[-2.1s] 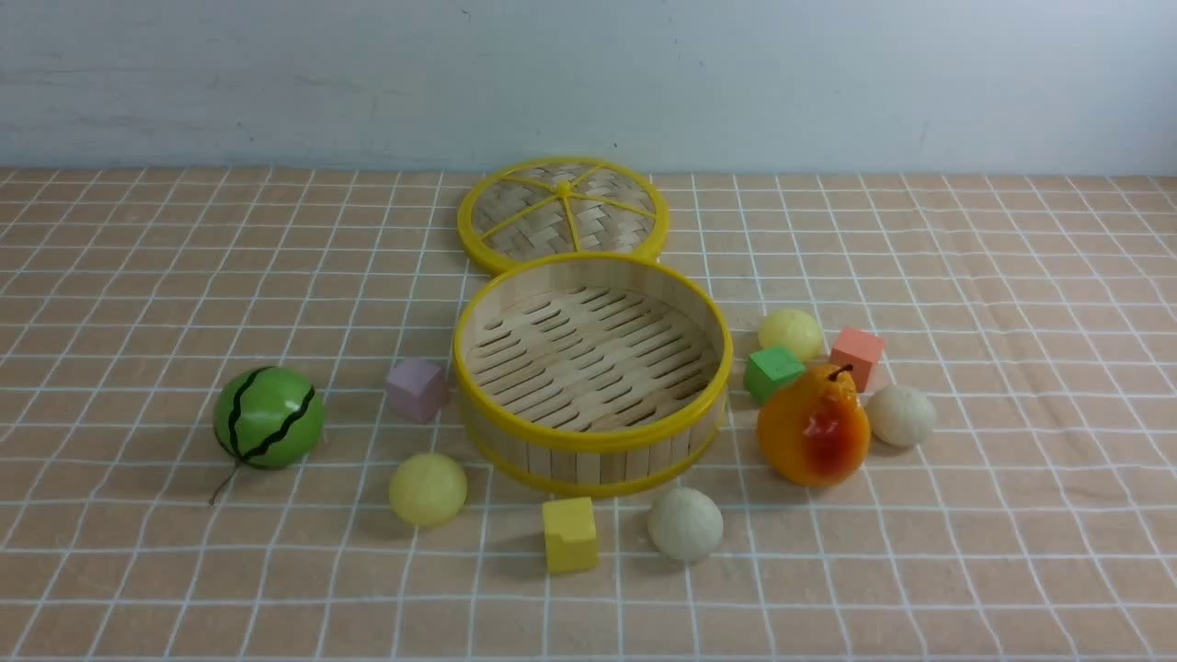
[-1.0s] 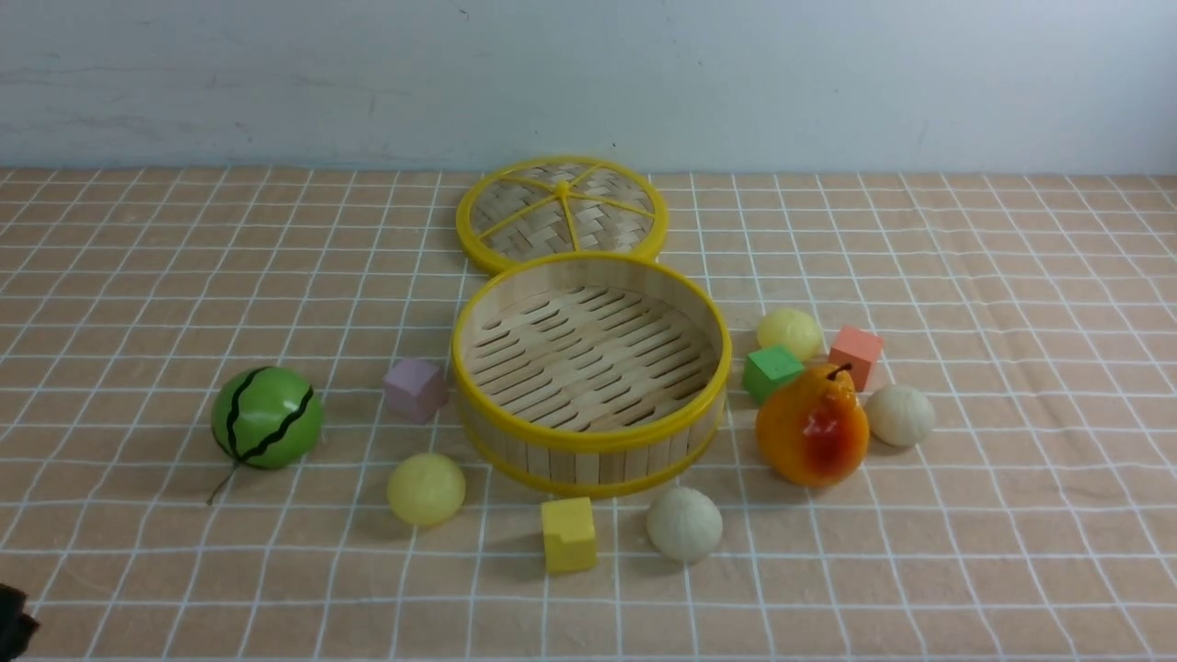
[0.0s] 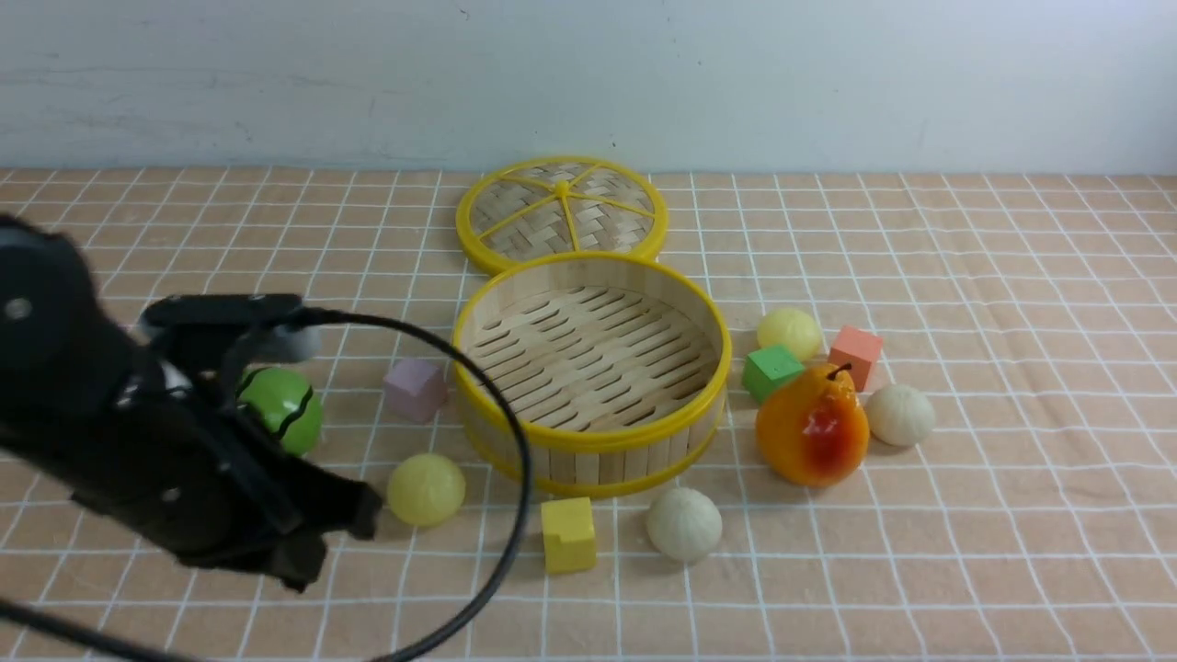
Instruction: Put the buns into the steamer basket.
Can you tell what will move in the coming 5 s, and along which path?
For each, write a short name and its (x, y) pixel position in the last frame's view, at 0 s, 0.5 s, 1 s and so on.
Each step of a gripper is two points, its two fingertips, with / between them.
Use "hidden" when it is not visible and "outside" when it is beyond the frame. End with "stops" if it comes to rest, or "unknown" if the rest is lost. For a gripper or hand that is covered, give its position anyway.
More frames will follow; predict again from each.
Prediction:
yellow bun: (427, 489) (427, 489) (427, 485) (429, 465) (539, 383) stops
robot's left gripper: (301, 564)/(301, 564) (415, 458)/(439, 464) (424, 470)/(460, 482) (439, 446)/(439, 446) (546, 357)/(558, 362) (465, 202)/(514, 208) (203, 362)/(203, 362) (173, 622)/(173, 622) outside outside outside
robot's right gripper: outside outside outside outside outside outside outside outside outside (944, 489)/(947, 488) (690, 503)/(721, 484)

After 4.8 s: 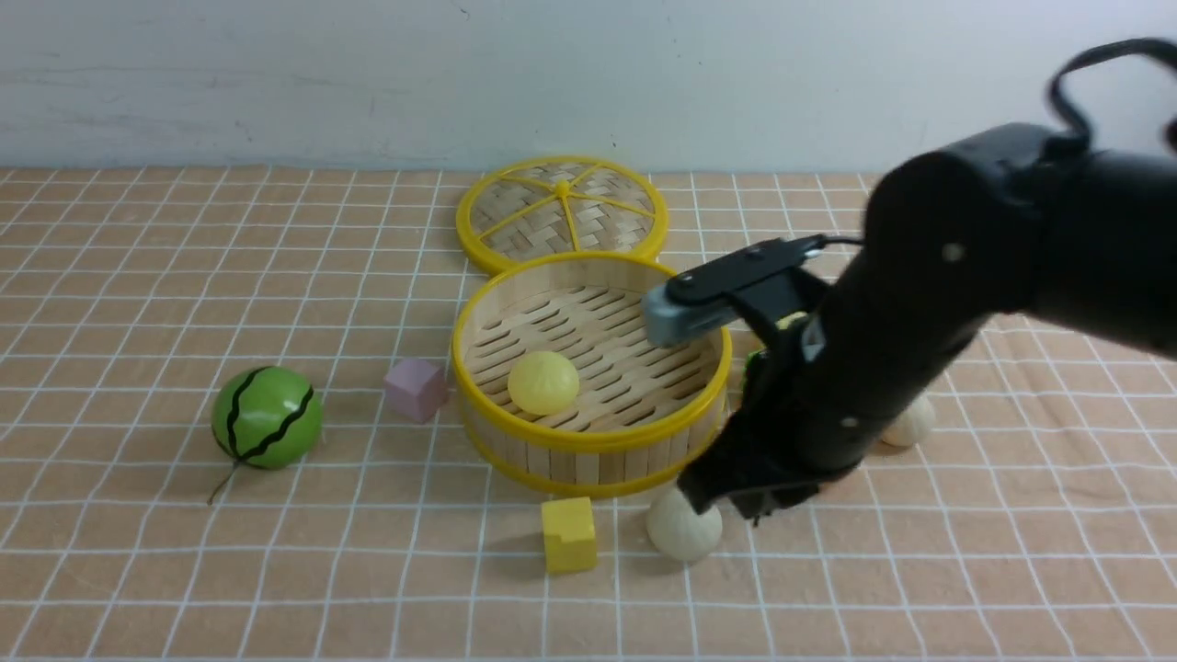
white bun: (684, 524) (684, 524) (684, 524) (654, 439) (645, 385) stops
white bun: (901, 416) (901, 416) (901, 416) (901, 416) (901, 416) (901, 416) (901, 416) (901, 416) (796, 333) (700, 300) (660, 323)
robot's right gripper: (741, 499)/(752, 492) (662, 509)/(705, 486) (675, 512)/(694, 503) (640, 368)/(643, 367) (637, 371)/(663, 365) (830, 344)/(912, 317) (884, 347)/(960, 344) (882, 384)/(919, 383) (904, 339)/(908, 338) (671, 271)/(679, 270) (645, 281)/(701, 270)

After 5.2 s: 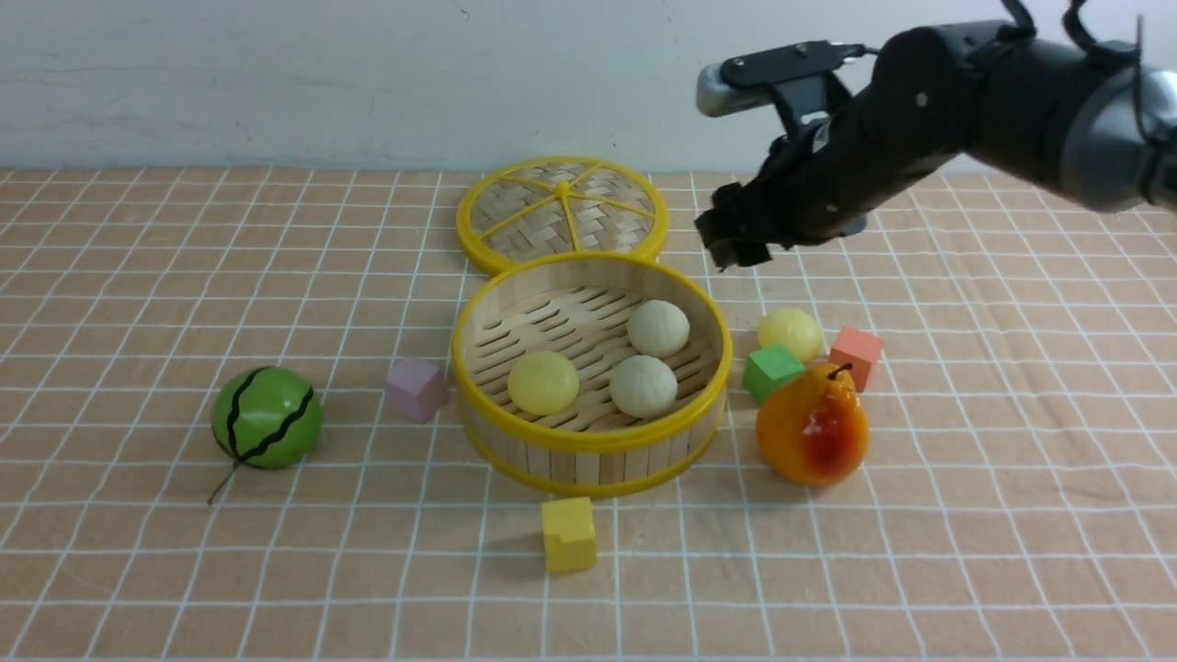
yellow bun: (789, 336) (789, 336) (789, 336) (739, 263) (659, 251) (579, 313) stops
robot's right gripper: (714, 254)/(773, 235) (775, 296)/(816, 288) (769, 318)/(805, 311) (786, 260)/(789, 260) (575, 234)/(579, 233) (548, 287)/(599, 274) (740, 250)/(779, 238) (964, 370)/(964, 370) (1087, 335)/(1089, 334) outside outside

